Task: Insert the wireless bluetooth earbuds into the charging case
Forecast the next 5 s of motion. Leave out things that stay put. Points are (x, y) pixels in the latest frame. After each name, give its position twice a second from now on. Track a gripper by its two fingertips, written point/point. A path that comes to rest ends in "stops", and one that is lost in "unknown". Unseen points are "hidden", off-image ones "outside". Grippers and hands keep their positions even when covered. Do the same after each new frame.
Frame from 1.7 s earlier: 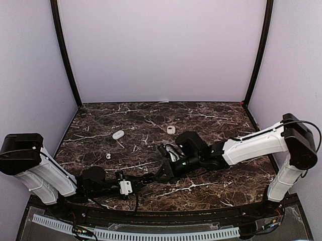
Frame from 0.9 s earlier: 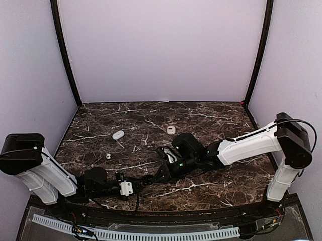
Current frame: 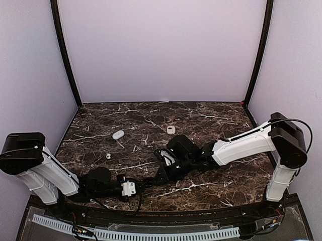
black charging case: (148, 182) (148, 185) (147, 181) (147, 178) (148, 175) (142, 162) (137, 158) (133, 155) (133, 155) (134, 156) (140, 162)
black earbud: (153, 182) (153, 184) (152, 181) (150, 186) (148, 197) (148, 197) (148, 197) (148, 197) (148, 197) (149, 196) (160, 189)
left gripper: (147, 179)/(148, 186) (148, 182)/(148, 189) (146, 178)/(148, 185) (146, 176)/(148, 182) (147, 173)/(149, 180) (139, 160)/(144, 167) (134, 156)/(140, 164) (130, 154)/(136, 161) (130, 154)/(136, 161) (131, 155)/(137, 162) (137, 160)/(141, 168)
right gripper: (153, 180)/(154, 183) (153, 182)/(154, 185) (152, 180)/(153, 182) (151, 178)/(152, 181) (151, 178)/(152, 182) (151, 187)/(153, 190) (149, 191)/(151, 195) (147, 194)/(149, 199) (145, 194)/(147, 199) (147, 194)/(148, 197) (159, 187)/(160, 190)

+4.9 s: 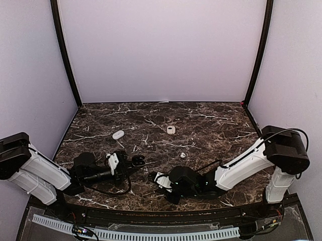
black charging case: (138, 161) (145, 166) (148, 170) (150, 173) (150, 175) (151, 176) (151, 178) stops
black earbud: (158, 191) (164, 181) (165, 173) (167, 168) (163, 174) (161, 176) (158, 177) (158, 177) (157, 178) stops
left gripper: (136, 160)/(140, 167) (143, 164)/(145, 172) (147, 168)/(147, 177) (149, 171)/(149, 180) (150, 173)/(149, 182) (150, 175)/(149, 183) (150, 176)/(149, 184) (150, 176)/(149, 185) stops
right gripper: (157, 189)/(158, 192) (164, 179)/(164, 182) (165, 172)/(165, 174) (169, 167)/(168, 169) (165, 172)/(164, 175) (162, 175)/(161, 177) (160, 176)/(159, 179) (159, 176)/(158, 179) (159, 176)/(158, 179) stops

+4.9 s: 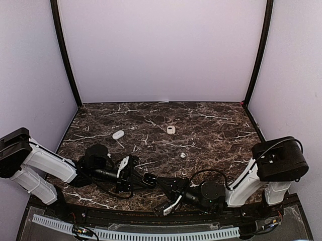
black charging case: (149, 179) (149, 179) (150, 179) (150, 179) (150, 179) (150, 177) (149, 175) (150, 170) (153, 160) stops
black earbud: (155, 179) (155, 179) (155, 181) (155, 181) (154, 181) (153, 179) (151, 177) (152, 171) (156, 161) stops
left gripper: (149, 177)/(148, 187) (149, 177)/(148, 187) (149, 177)/(148, 187) (149, 177)/(148, 187) (149, 177)/(148, 187) (150, 175)/(149, 185) (148, 173)/(148, 183) (148, 169)/(148, 178) (151, 161)/(152, 169) stops
right gripper: (157, 177)/(156, 180) (156, 178)/(155, 181) (157, 179)/(156, 182) (157, 180)/(156, 183) (157, 181)/(155, 185) (158, 179)/(155, 193) (172, 154)/(159, 180) (179, 148)/(167, 163) (182, 156)/(173, 169) (177, 164)/(171, 174) (171, 165)/(168, 172)

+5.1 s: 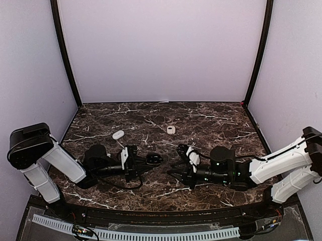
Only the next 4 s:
black charging case: (154, 159) (155, 162) (155, 162) (156, 163) (156, 162) (156, 162) (157, 164) (157, 166) (157, 167)
black earbud: (156, 160) (157, 163) (157, 163) (158, 164) (159, 163) (159, 163) (159, 165) (159, 167) (159, 168)
left gripper: (151, 160)/(152, 167) (152, 162)/(153, 170) (152, 163)/(153, 170) (153, 163)/(154, 170) (153, 162)/(154, 169) (153, 162)/(154, 170) (154, 164)/(154, 171) (154, 166)/(154, 173) (154, 167)/(154, 174)
right gripper: (171, 165)/(167, 172) (171, 161)/(170, 164) (164, 160)/(164, 163) (164, 162)/(163, 166) (164, 165)/(162, 169) (167, 165)/(166, 170) (169, 164)/(168, 170) (169, 161)/(167, 170) (168, 161)/(166, 170)

